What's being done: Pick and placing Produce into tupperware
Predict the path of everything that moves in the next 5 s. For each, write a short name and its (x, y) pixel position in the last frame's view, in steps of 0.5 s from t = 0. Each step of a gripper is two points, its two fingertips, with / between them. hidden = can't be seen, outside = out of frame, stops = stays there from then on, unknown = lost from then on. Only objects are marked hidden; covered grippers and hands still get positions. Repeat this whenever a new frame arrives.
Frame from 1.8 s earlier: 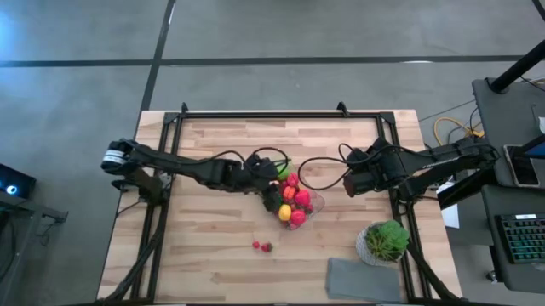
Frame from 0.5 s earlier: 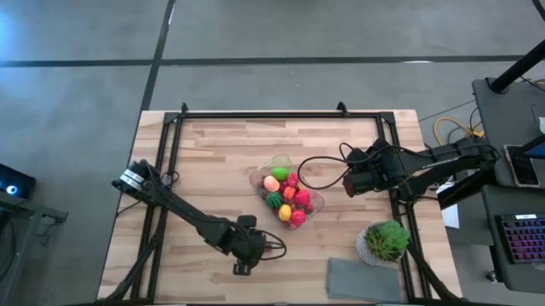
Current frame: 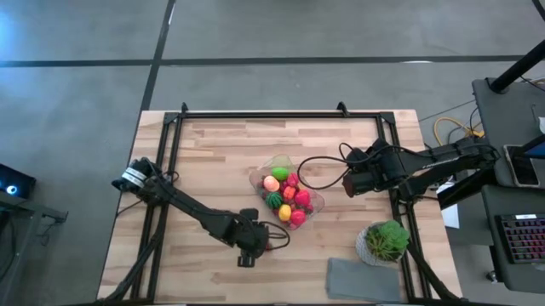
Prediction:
robot's left gripper: (259, 236)/(259, 246) (258, 240)/(258, 251) (257, 241)/(256, 249) (256, 241)/(256, 247) (260, 193)/(261, 199) (278, 175)/(281, 181) (275, 189)/(277, 200) (265, 236)/(262, 249) (268, 242)/(266, 254) stops
robot's right gripper: (351, 165)/(360, 154) (351, 165)/(360, 154) (351, 165)/(360, 154) (351, 165)/(360, 155) (351, 165)/(361, 155) (359, 146)/(371, 138) (360, 150)/(373, 143) (361, 153)/(373, 145) stops

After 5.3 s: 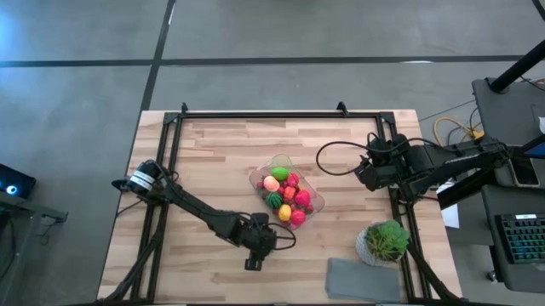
robot's left gripper: (270, 240)/(269, 252) (267, 239)/(266, 251) (271, 240)/(270, 253) (270, 241)/(270, 252) (270, 242)/(269, 251) (268, 241)/(268, 246) (258, 196)/(259, 202) (277, 181)/(280, 186) (278, 167)/(287, 178) (281, 183)/(281, 199) (266, 173)/(263, 184)
robot's right gripper: (361, 155)/(373, 146) (361, 155)/(372, 146) (361, 155)/(372, 146) (361, 155)/(372, 146) (361, 155)/(372, 146) (361, 155)/(372, 146) (361, 155)/(373, 146) (361, 157)/(372, 148) (362, 160)/(372, 151) (346, 190)/(349, 177) (361, 180)/(361, 171)

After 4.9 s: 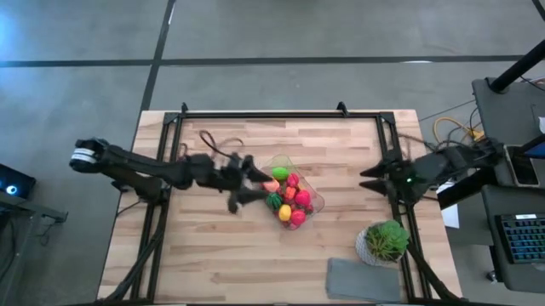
robot's left gripper: (275, 180)/(272, 193) (229, 154)/(227, 165) (209, 155)/(207, 165) (217, 163)/(217, 171) stops
robot's right gripper: (356, 186)/(358, 177) (378, 167)/(375, 158) (363, 168)/(362, 159) (348, 178)/(349, 172) stops

